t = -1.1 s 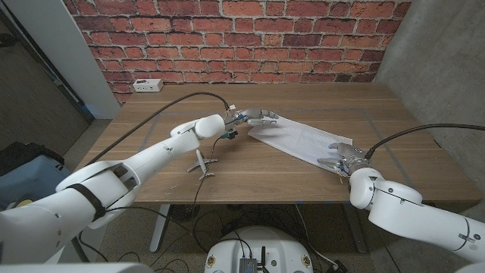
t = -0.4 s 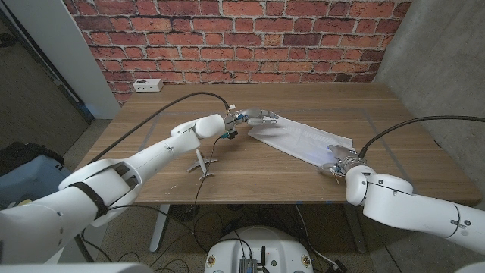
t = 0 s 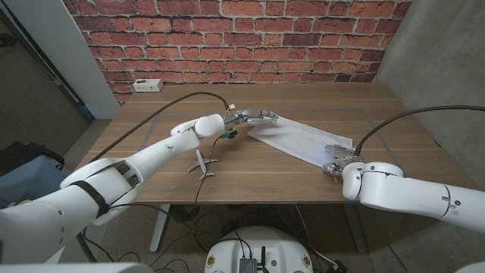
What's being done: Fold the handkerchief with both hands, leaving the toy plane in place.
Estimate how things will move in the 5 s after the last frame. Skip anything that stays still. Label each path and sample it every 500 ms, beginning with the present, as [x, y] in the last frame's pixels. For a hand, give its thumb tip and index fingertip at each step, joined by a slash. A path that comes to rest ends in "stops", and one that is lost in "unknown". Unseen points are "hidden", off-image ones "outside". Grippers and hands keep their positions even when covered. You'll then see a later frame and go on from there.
white handkerchief: [302, 142] [302, 140] [301, 139] [301, 139] [298, 138] [296, 137] [293, 137] [287, 140] [286, 140] [291, 131] [292, 127]
left robot hand: [276, 121]/[278, 118] [277, 123]/[279, 121] [277, 125]/[279, 123] [278, 126]/[279, 125] [280, 129]/[282, 129] [282, 131]/[284, 132] [281, 133]/[283, 134] [280, 133]/[282, 134] [277, 132]/[280, 134] [276, 132]/[277, 135] [276, 133]/[275, 136]
right robot hand: [324, 169]/[325, 148] [327, 165]/[324, 152] [328, 159]/[327, 150] [331, 155]/[329, 149] [326, 150]/[324, 145] [322, 145]/[319, 140] [317, 142]/[313, 137] [300, 146]/[295, 142] [291, 135]/[286, 130] [304, 111]/[300, 101] [306, 102]/[302, 90]

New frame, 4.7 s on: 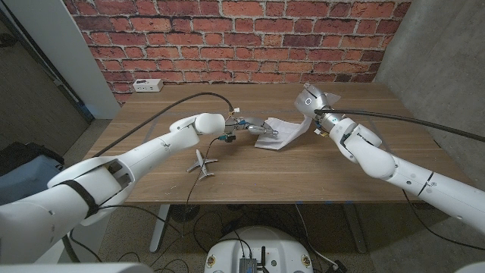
white handkerchief: [293, 127] [290, 128] [285, 128] [282, 131] [282, 132] [283, 137] [282, 138] stops
left robot hand: [276, 133]/[275, 136] [276, 133]/[275, 136] [276, 132]/[275, 136] [276, 132]/[275, 135] [276, 131]/[275, 135] [272, 130]/[274, 132] [270, 126]/[273, 127] [268, 122]/[269, 123] [262, 117]/[259, 116] [254, 110]/[254, 105] [249, 105]/[251, 96]
right robot hand: [310, 100]/[306, 87] [302, 103]/[298, 92] [293, 106]/[288, 94] [283, 110]/[279, 103] [272, 116]/[268, 110] [275, 114]/[268, 96] [281, 106]/[279, 86] [286, 99]/[289, 80] [288, 97]/[292, 79] [290, 94]/[296, 76] [296, 89]/[301, 74]

